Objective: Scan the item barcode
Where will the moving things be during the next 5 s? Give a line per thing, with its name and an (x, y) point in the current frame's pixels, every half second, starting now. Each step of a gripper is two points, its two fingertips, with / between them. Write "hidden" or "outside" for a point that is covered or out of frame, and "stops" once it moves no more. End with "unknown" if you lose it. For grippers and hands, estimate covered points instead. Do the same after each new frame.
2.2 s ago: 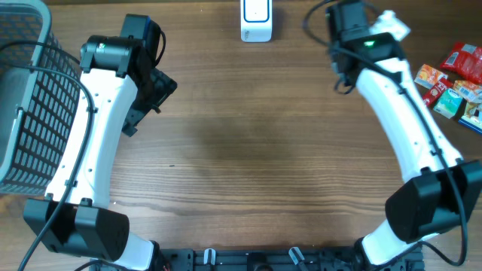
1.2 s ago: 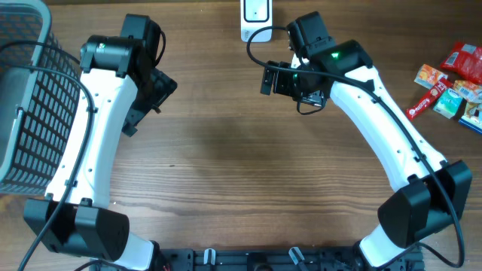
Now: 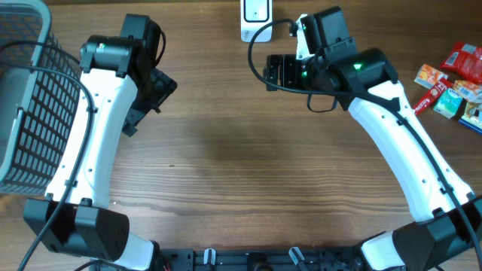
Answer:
robot's right gripper: (265, 72)/(303, 71) (280, 84)/(317, 84) (286, 73)/(325, 68) (317, 94)/(356, 90) (321, 134)/(358, 127) (330, 145)/(366, 140) (343, 140)/(379, 139) (352, 137)/(390, 138) (353, 137)/(394, 138) stops

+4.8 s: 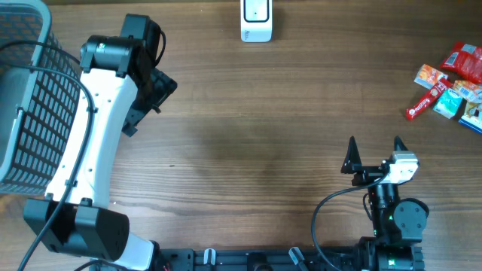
robot's left gripper: (132, 127)/(161, 97) (132, 127)/(161, 97) (132, 127)/(161, 97) (131, 127)/(161, 97) (130, 126)/(160, 96) (141, 135)/(176, 120) (124, 152)/(160, 142) (127, 143)/(166, 143) (128, 142)/(164, 141) (130, 142)/(164, 139) (130, 145)/(166, 142)

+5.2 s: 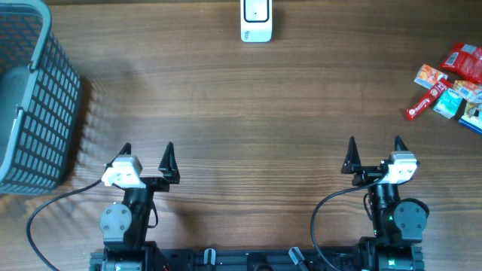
robot's left gripper: (131, 144)/(168, 143) (129, 144)/(168, 144) (127, 144)/(167, 144) (126, 144)/(167, 144) (122, 145)/(162, 143) stops

